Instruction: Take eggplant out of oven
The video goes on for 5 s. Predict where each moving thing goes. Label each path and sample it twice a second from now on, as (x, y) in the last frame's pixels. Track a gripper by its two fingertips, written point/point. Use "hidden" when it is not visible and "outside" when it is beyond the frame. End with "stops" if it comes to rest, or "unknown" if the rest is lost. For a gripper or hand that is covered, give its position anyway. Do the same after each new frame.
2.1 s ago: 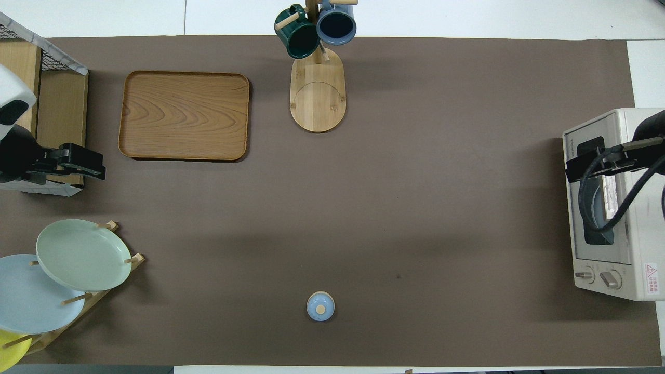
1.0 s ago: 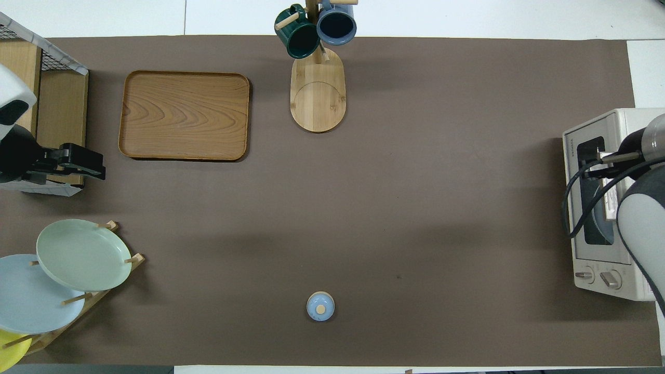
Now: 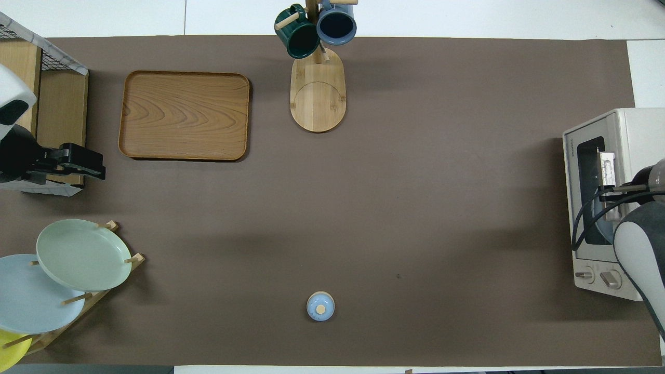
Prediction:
toaster oven door: (595, 191) (593, 191) (559, 191) (545, 193) (539, 195) stops
robot's left gripper: (98, 172)/(42, 176) (98, 172)/(42, 176) (98, 172)/(42, 176) (98, 171)/(42, 176) (94, 170)/(50, 174) (75, 172)/(75, 172) (87, 168)/(60, 171) (95, 164)/(40, 170) (106, 161)/(56, 169) (138, 173)/(94, 181) (142, 177)/(99, 185)
robot's right gripper: (617, 195)/(617, 195) (609, 195)/(608, 195) (549, 192)/(549, 192) (517, 186)/(516, 186) (503, 187)/(503, 187) (496, 184)/(495, 184) (495, 182)/(485, 181) (568, 195)/(544, 193) (559, 204)/(538, 202) (565, 207)/(545, 205) (557, 206)/(543, 206)

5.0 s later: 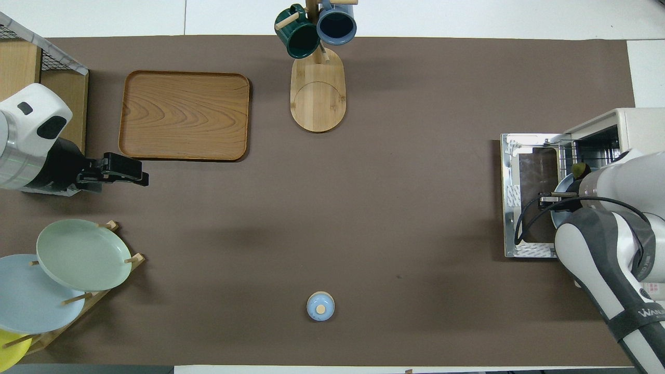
light blue plate: (591, 211) (590, 205) (516, 203) (439, 210) (367, 220) (342, 216) (334, 214) stops
dark purple eggplant: (585, 202) (583, 199) hidden (437, 207) (369, 218) (345, 215) (335, 214) (330, 213) stops
robot's left gripper: (142, 177)/(99, 185) (143, 177)/(99, 185) (142, 176)/(98, 184) (133, 167)/(90, 176) (119, 165)/(75, 175) (118, 163)/(75, 173) (123, 161)/(79, 170) (206, 171)/(162, 173) (326, 209)/(284, 207) (343, 224)/(306, 218) (341, 225)/(305, 219)
robot's right gripper: (557, 206)/(543, 206) (547, 206)/(545, 206) (479, 204)/(478, 204) (392, 214)/(391, 214) (309, 214)/(308, 214) (301, 212)/(298, 212) (311, 202)/(299, 200) (416, 177)/(416, 177) (470, 189)/(469, 189) (492, 189)/(491, 189) (504, 182)/(503, 182)

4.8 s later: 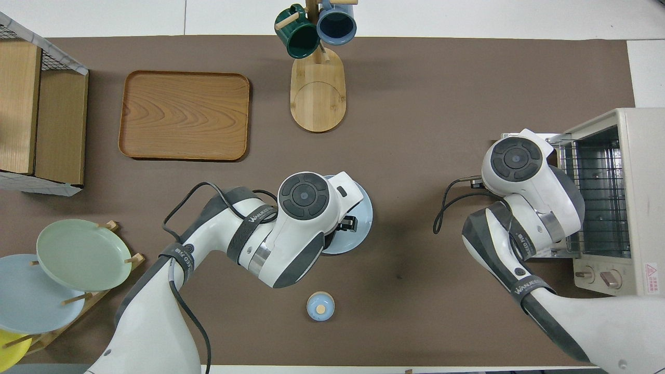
toaster oven door: (537, 195) (556, 192) (595, 191) stops
dark purple eggplant: (329, 213) (329, 213) (322, 208) (298, 184) (216, 143) (175, 113) (181, 104) stops
robot's left gripper: (342, 223)/(305, 217) (338, 224)/(308, 220) (331, 221)/(316, 219) (278, 169)/(262, 169) (185, 132)/(169, 133) (176, 118)/(161, 119) (188, 113)/(174, 113) (192, 109)/(157, 110) (144, 98)/(101, 102) (97, 137)/(43, 141) (101, 168)/(46, 174)
robot's right gripper: (500, 183)/(499, 183) (527, 178)/(526, 178) (605, 180)/(602, 180) (603, 182)/(593, 183) (583, 172)/(566, 175) (599, 177)/(544, 186) (605, 169)/(549, 178) stops

